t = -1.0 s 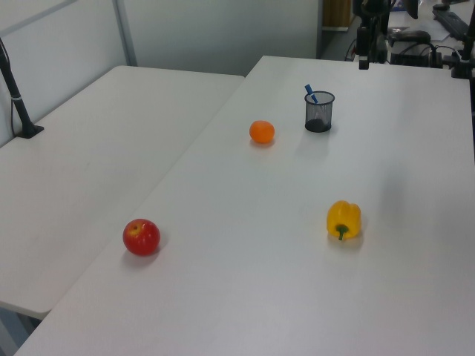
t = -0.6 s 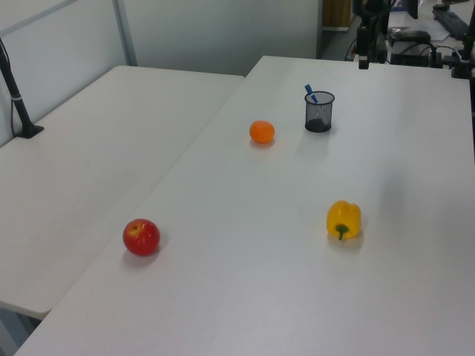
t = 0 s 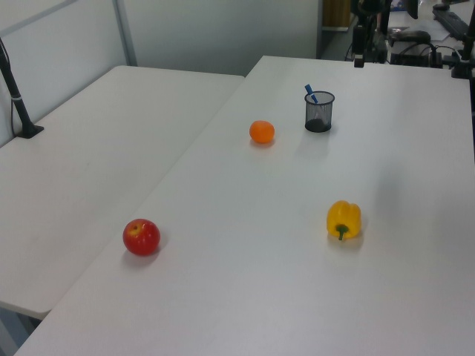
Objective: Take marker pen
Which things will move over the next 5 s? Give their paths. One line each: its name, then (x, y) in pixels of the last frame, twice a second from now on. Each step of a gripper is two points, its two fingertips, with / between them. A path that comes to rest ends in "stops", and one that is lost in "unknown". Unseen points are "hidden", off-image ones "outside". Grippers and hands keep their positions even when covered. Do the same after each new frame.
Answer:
blue and white marker pen: (318, 106) (318, 106) (318, 106) (318, 106) (318, 106) (319, 106) (320, 105) (316, 88) (316, 74) (320, 104) (323, 146)
gripper: (367, 51)/(359, 67) (350, 47)/(335, 61) (336, 58)/(318, 69) (327, 71)/(311, 82) (317, 83)/(306, 91) (313, 86)/(307, 90) (311, 87)/(308, 89) (307, 66)/(304, 68) (307, 38)/(304, 40) (304, 83)/(301, 86) (302, 133)/(300, 136)

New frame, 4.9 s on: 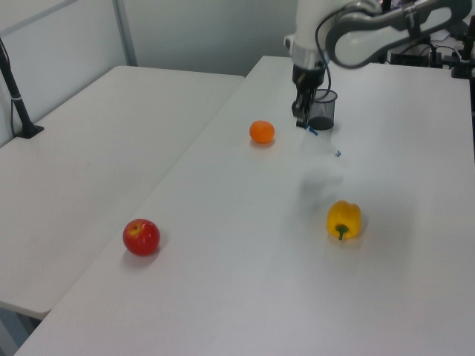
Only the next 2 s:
blue and white marker pen: (322, 140) (324, 159) (319, 169) (318, 170) (317, 173)
gripper: (303, 120)/(301, 124) (304, 145)/(302, 149) (305, 140)/(299, 151) (313, 119)/(303, 138) (346, 71)/(337, 89)

